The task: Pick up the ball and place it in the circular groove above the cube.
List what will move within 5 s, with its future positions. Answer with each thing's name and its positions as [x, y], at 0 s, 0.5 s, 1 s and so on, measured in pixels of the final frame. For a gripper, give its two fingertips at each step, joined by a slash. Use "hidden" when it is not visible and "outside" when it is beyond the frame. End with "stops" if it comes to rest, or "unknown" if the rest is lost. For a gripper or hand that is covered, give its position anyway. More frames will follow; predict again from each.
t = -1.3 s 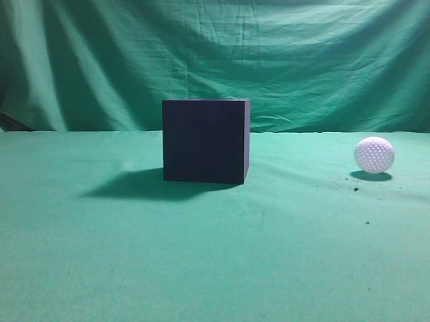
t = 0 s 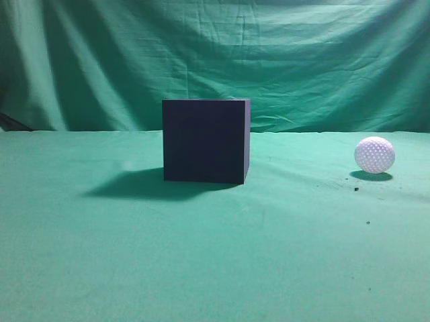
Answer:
white golf ball: [374, 155] [374, 155] [374, 155] [374, 155] [374, 155] [370, 147] [311, 85] [220, 64] [216, 79] [210, 99] [210, 99]
robot's right gripper: outside outside outside outside [355, 136]/[397, 134] [351, 167]/[379, 165] [313, 82]/[335, 82] [205, 75]/[228, 76] [198, 86]/[227, 88] [200, 27]/[223, 33] outside

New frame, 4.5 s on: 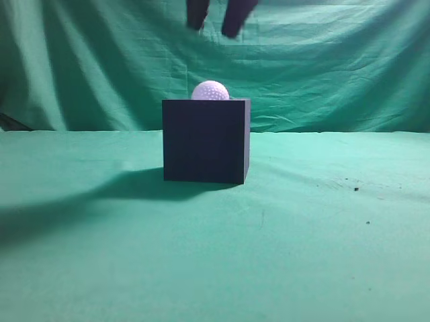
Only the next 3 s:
robot's right gripper: [197, 31]/[224, 37] outside outside stops

